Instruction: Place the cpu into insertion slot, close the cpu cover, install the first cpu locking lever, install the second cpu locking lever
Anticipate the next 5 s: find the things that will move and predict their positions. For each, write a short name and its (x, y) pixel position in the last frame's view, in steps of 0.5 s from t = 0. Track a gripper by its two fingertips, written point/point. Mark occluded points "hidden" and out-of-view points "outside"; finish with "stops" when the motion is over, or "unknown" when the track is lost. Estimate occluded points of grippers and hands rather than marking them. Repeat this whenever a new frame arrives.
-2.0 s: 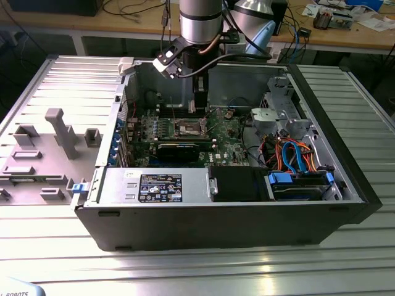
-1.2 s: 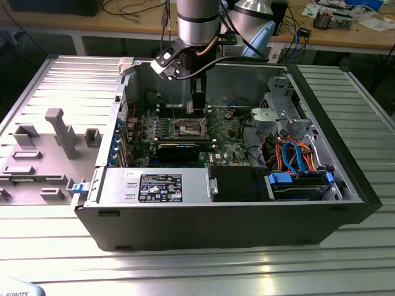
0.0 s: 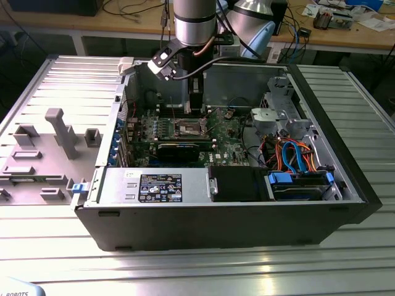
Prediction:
silver CPU chip: (194, 109) (193, 111) (193, 112) (192, 114) (191, 116) (191, 116) (191, 116) (191, 117) (191, 119) (190, 122) (190, 123)
gripper: (196, 114)/(195, 103) (196, 115)/(195, 103) (196, 117)/(195, 105) (194, 121)/(193, 109) (193, 122)/(192, 110) (193, 122)/(192, 110) (193, 122)/(192, 110) (193, 122)/(192, 110) (193, 125)/(192, 113) (192, 128)/(192, 116) (192, 129)/(191, 118)

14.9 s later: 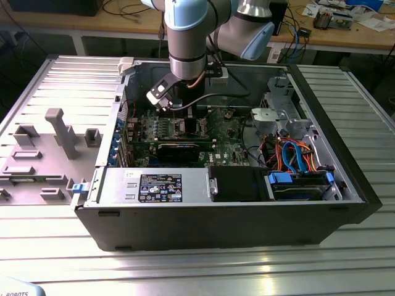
gripper: (191, 136)/(190, 121) (191, 135)/(190, 120) (191, 135)/(190, 120) (191, 134)/(190, 119) (191, 135)/(190, 119) (191, 136)/(190, 120) (191, 136)/(190, 120) (191, 135)/(190, 120) (191, 127)/(190, 120) (190, 123)/(190, 123) (190, 123)/(190, 123)

